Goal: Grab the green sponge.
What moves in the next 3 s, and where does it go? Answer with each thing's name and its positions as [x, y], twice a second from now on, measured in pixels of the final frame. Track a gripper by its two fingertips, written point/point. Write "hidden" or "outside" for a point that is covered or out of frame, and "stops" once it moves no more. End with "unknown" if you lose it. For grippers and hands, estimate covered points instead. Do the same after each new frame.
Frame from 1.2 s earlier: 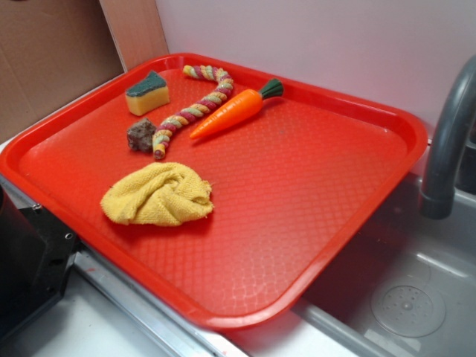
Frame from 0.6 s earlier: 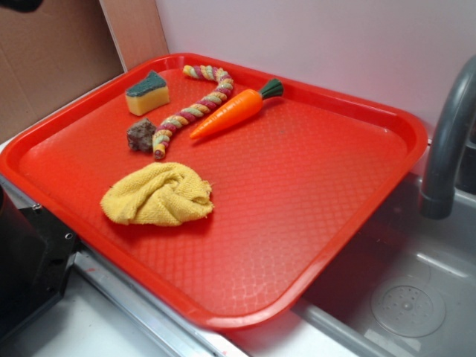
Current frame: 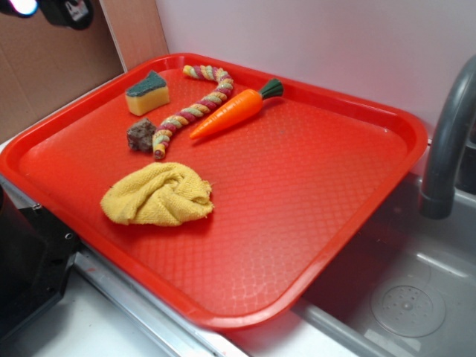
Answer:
green and yellow sponge: [147, 94] [147, 94] [147, 94] [148, 93] [143, 87] [132, 51] [127, 19]
robot's right gripper: [31, 25]/[76, 35] [69, 51]/[109, 62] [106, 82]/[146, 95] [134, 99]/[170, 111] [139, 102]/[164, 110] [128, 62]/[160, 69] [106, 28]/[141, 30]

